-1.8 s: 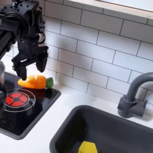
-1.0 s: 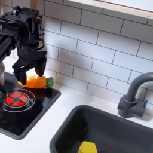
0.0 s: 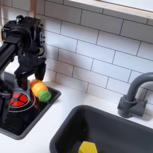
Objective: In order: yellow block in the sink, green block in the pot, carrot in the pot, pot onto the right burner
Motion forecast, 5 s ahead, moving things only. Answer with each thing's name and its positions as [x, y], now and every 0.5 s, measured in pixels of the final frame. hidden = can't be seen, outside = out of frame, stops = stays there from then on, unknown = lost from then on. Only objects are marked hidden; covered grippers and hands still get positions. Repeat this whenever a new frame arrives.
orange toy carrot: [40, 90] [42, 89] [43, 89] [44, 91] [46, 89] [47, 87] [44, 81] [35, 74] [26, 66] [17, 59] [8, 52]
gripper: [29, 81] [29, 82] [29, 85] [37, 87] [43, 89] [44, 89] [40, 82] [31, 73] [22, 70] [13, 55] [5, 51]

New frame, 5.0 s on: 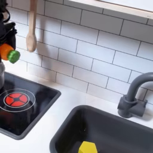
orange toy carrot: [8, 52] [4, 53] [1, 58] [1, 60] [0, 62] [0, 67] [0, 68] hidden hidden hidden hidden
gripper: [5, 51] outside outside outside outside outside outside outside outside outside outside

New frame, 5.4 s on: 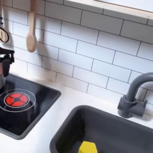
gripper: outside outside outside outside outside outside outside outside outside outside [6, 89]

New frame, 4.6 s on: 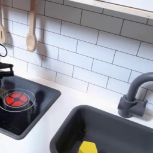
orange toy carrot: hidden hidden hidden [4, 87] [7, 88] [11, 90] [13, 90] [13, 89] [14, 90] stops
silver metal pot: hidden hidden hidden [5, 90] [9, 91] [13, 92] [16, 92] [17, 91] stops
green block: hidden hidden hidden [5, 93] [8, 94] [13, 95] [16, 96] stops
gripper: outside [8, 90] [15, 92] [25, 91] [31, 93] [37, 96] [40, 94] [41, 93] [41, 93] [42, 94] [42, 92]

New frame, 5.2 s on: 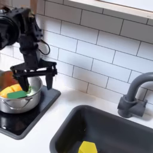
gripper: [41, 87] [33, 76] [31, 75] [31, 80] [33, 84] [33, 84] [33, 84] [32, 83] [34, 90] [22, 80] [12, 77]

